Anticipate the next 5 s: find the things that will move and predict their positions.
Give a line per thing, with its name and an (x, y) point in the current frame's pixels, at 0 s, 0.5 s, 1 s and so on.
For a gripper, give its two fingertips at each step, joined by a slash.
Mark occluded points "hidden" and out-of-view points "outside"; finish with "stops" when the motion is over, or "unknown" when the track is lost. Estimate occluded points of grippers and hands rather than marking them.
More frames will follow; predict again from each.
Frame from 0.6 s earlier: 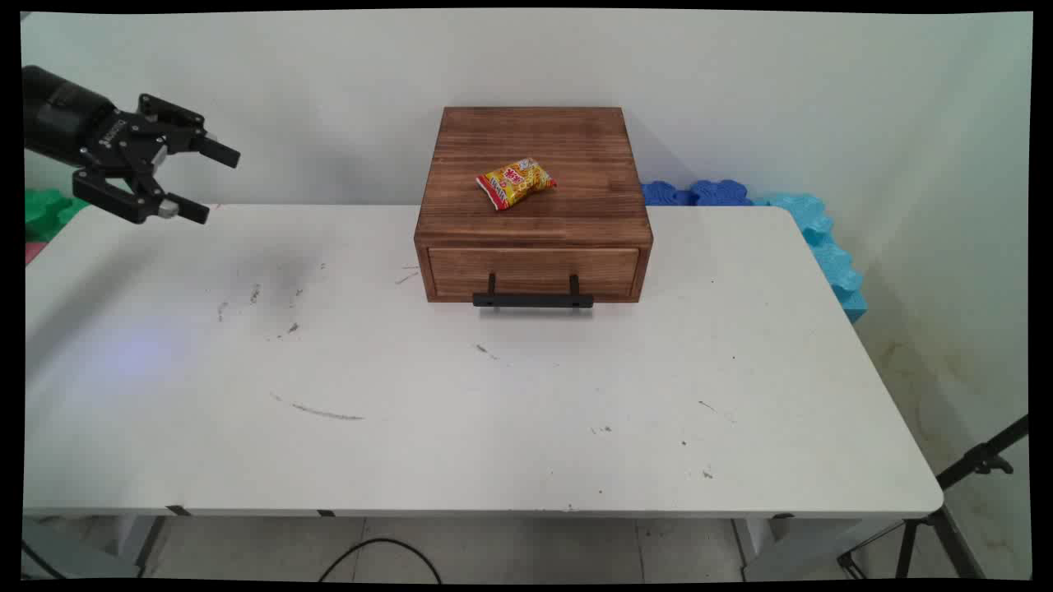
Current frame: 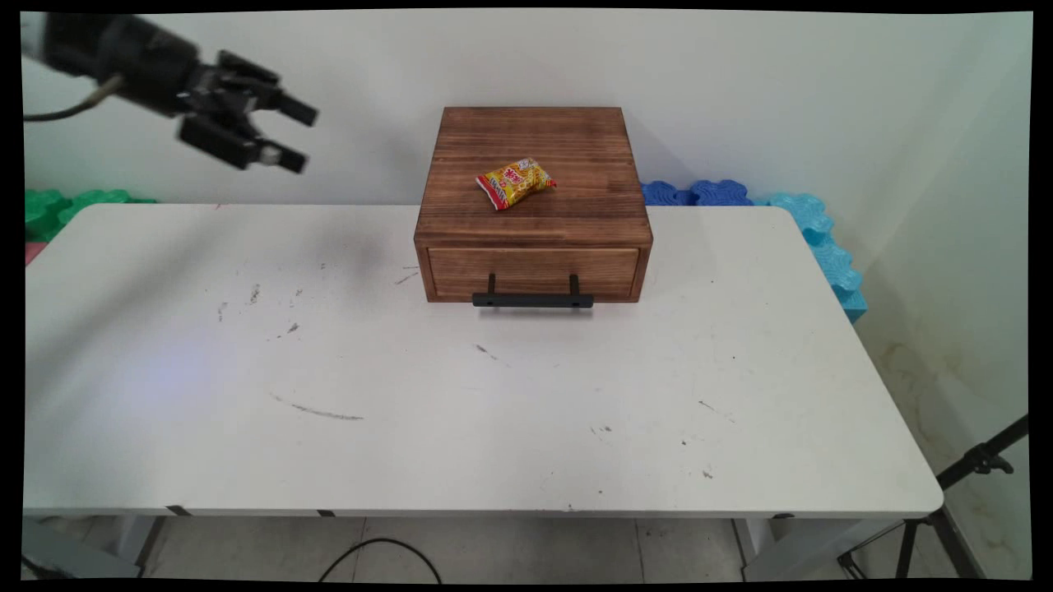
wooden drawer with black handle: (533, 209) (533, 209) (533, 209) (533, 209) (533, 209) (533, 209) (533, 211) (533, 221) (533, 236) (533, 252) (534, 273)
black robot gripper: (314, 117)/(303, 164) (397, 162)/(394, 211) (479, 208)/(486, 258) (508, 240)/(513, 292) (528, 271)/(530, 324) (541, 288)/(544, 342) (544, 300)/(547, 354) (544, 318)/(548, 374) (543, 338)/(548, 397) (542, 359)/(546, 422) (536, 387)/(539, 454)

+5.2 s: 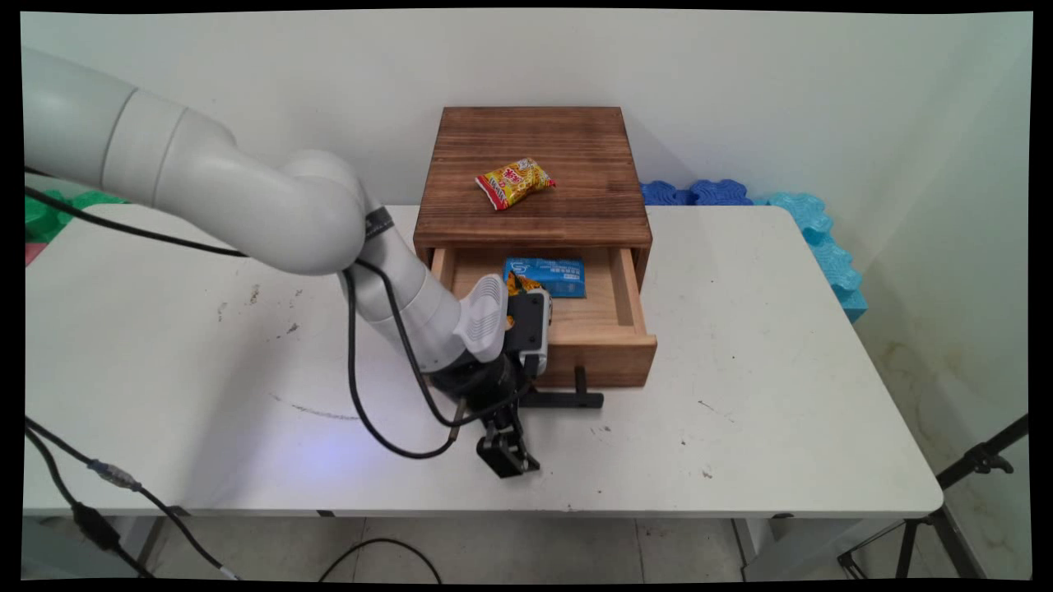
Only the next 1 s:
wooden drawer with black handle: (535, 281) (535, 303) (535, 325)
black robot gripper: (533, 398)/(536, 467) (531, 427)/(532, 501) (529, 456)/(528, 534)

